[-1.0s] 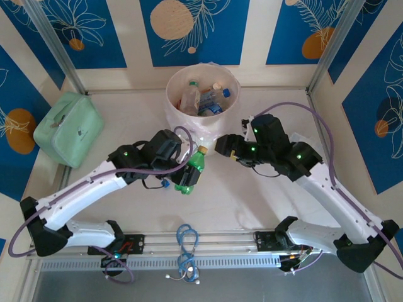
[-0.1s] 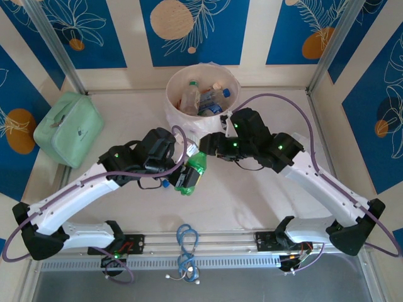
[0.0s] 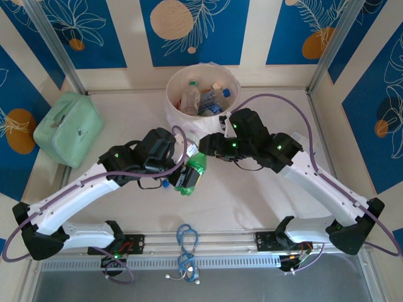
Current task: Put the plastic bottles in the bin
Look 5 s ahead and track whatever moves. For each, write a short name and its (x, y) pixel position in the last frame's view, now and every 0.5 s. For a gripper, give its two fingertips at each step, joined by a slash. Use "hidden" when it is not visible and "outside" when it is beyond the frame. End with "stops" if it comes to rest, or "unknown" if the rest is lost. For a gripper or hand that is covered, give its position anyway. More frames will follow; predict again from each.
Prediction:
green plastic bottle with yellow cap: (193, 171) (195, 160) (203, 139) (222, 101) (221, 92) (219, 99) (218, 106) stops
clear bottle with red flower label and blue cap: (178, 172) (178, 172) (178, 172) (178, 172) (178, 172) (178, 172) (178, 171) (178, 170) (178, 170) (177, 165) (173, 144)
robot's left gripper: (189, 170)/(198, 177) (186, 168)/(201, 178) (164, 152)/(187, 161) (143, 160)/(167, 161) (151, 166)/(172, 166) (152, 169)/(173, 167) (157, 173)/(178, 171) (164, 172)/(182, 171) (168, 173)/(181, 173) (168, 175)/(179, 174) (163, 162)/(173, 157)
robot's right gripper: (200, 147)/(209, 150) (201, 147)/(206, 148) (218, 117)/(223, 119) (246, 78)/(249, 82) (238, 72)/(242, 77) (224, 74)/(234, 82) (224, 93)/(235, 99) (234, 125)/(246, 131) (236, 139)/(247, 144) (230, 149)/(241, 153) (214, 155)/(225, 156)

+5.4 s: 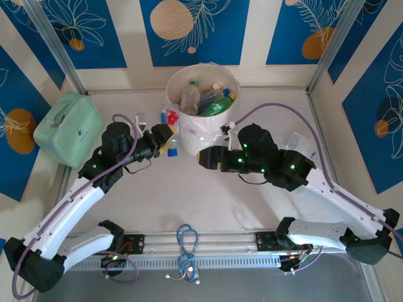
clear bottle with red flower label and blue cap: (171, 128) (173, 118) (169, 115) (185, 97) (202, 79) (205, 94) (207, 97) stops
robot's left gripper: (169, 139)/(174, 131) (175, 130)/(176, 120) (174, 129)/(172, 118) (173, 129)/(169, 109) (146, 134)/(159, 120) (136, 143)/(155, 132) (127, 143)/(148, 134) (103, 145)/(129, 140) (101, 162)/(125, 158) (108, 148)/(130, 145) (115, 145)/(137, 145)
robot's right gripper: (199, 157)/(210, 158) (175, 147)/(186, 147) (172, 144)/(180, 145) (177, 133)/(182, 133) (207, 99)/(212, 100) (200, 95)/(214, 102) (203, 97)/(219, 103) (240, 134)/(265, 139) (271, 157)/(295, 164) (274, 147)/(296, 153) (257, 142)/(278, 143)

